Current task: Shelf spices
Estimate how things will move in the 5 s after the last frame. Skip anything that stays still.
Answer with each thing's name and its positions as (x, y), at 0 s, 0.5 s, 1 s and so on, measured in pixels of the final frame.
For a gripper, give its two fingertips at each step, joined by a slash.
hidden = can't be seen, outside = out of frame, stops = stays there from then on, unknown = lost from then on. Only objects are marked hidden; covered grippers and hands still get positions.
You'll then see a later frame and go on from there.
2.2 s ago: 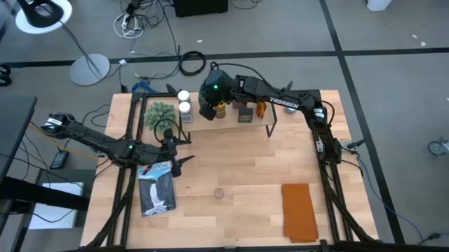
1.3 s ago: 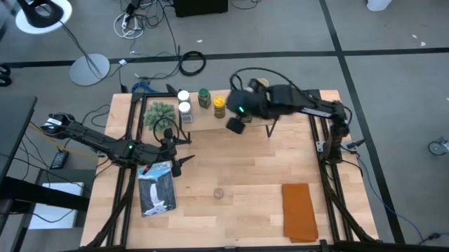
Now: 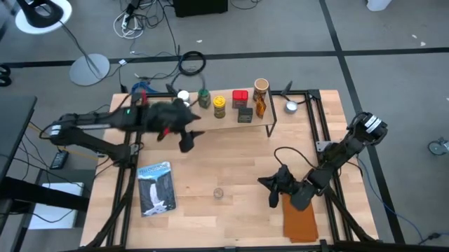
robot's left gripper: (201, 118)/(205, 131) (207, 111)/(207, 124) (206, 106)/(207, 119) (202, 100)/(204, 113) (201, 103)/(204, 115) (207, 101)/(209, 113) (202, 98)/(205, 109) (206, 105)/(208, 116) (201, 70)/(207, 83) (195, 58)/(201, 66) (190, 66)/(195, 71)

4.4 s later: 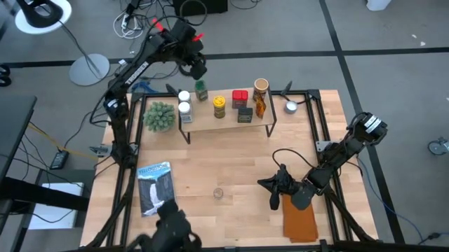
robot's left gripper: (195, 58)/(202, 67) (189, 64)/(195, 70) (193, 74)/(197, 80) (201, 80)/(204, 86) (203, 82)/(205, 89) (194, 70)/(197, 78) (207, 88)/(208, 98) (206, 109)/(207, 119) (207, 127)/(209, 139) (208, 115)/(210, 126) (206, 105)/(208, 115)

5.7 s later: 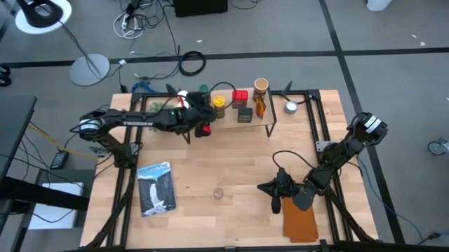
robot's left gripper: (207, 102)/(209, 112) (205, 102)/(209, 111) (208, 107)/(212, 117) (192, 125)/(197, 136) (197, 152)/(199, 162) (196, 153)/(197, 163) (193, 147)/(194, 157) (189, 143)/(191, 152) (187, 142)/(189, 152) (187, 144)/(189, 153) (188, 152)/(188, 161)
robot's right gripper: (258, 187)/(258, 186) (258, 187)/(258, 186) (258, 187)/(258, 186) (254, 183)/(254, 183) (239, 166)/(239, 166) (220, 95)/(220, 95) (216, 84)/(216, 84) (210, 95)/(210, 95) (212, 92)/(212, 92) (236, 83)/(236, 83) (244, 124)/(244, 124)

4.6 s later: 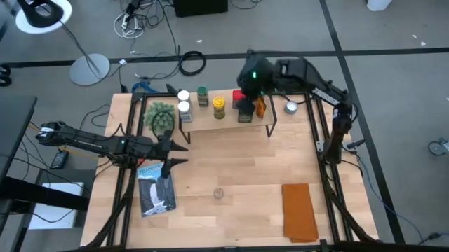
small clear shaker: (218, 193) (218, 193) (218, 193) (218, 193) (220, 190) (222, 183) stops
robot's right gripper: (240, 92)/(240, 92) (247, 138)/(247, 138) (241, 201)/(241, 201) (229, 199)/(229, 199) (219, 198)/(219, 198) (230, 190)/(230, 190) (234, 192)/(235, 191) (220, 183)/(222, 175) (211, 166)/(213, 158) (212, 164)/(215, 154) (221, 172)/(225, 158)

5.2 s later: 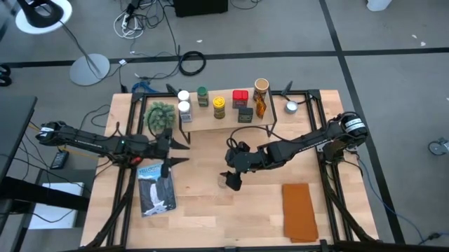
robot's left gripper: (190, 148)/(189, 159) (189, 151)/(189, 152) (177, 155)/(177, 155) stops
robot's right gripper: (221, 174)/(226, 160) (223, 183)/(227, 168) (223, 185)/(227, 170) (223, 185)/(227, 171) (219, 185)/(223, 171) (209, 181)/(212, 166) (203, 173)/(206, 158) (211, 179)/(213, 164) (222, 187)/(224, 173) (220, 189)/(222, 177) (224, 187)/(225, 179)

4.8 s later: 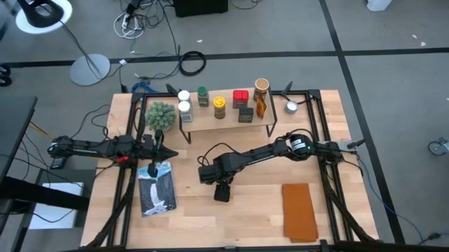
robot's right gripper: (222, 188)/(224, 180) (219, 178)/(220, 169) (214, 150)/(216, 142) (204, 129)/(207, 120) (202, 123)/(205, 114) (201, 125)/(204, 116) (200, 124)/(203, 115) (212, 127)/(213, 122) (208, 145)/(208, 145) (203, 136)/(203, 136) (205, 126)/(205, 126)

